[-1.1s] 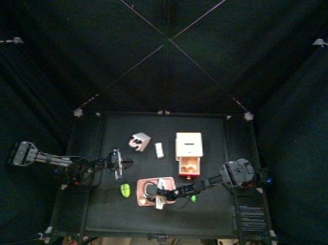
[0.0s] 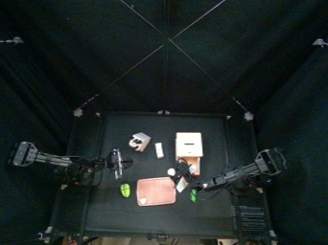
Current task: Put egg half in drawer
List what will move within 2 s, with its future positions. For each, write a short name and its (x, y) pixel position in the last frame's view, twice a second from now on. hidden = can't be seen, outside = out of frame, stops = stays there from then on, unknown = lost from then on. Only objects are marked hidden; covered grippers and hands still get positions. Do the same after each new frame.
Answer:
white egg half: (171, 172) (185, 167) stops
robot's right gripper: (174, 176) (187, 171) (190, 171) stops

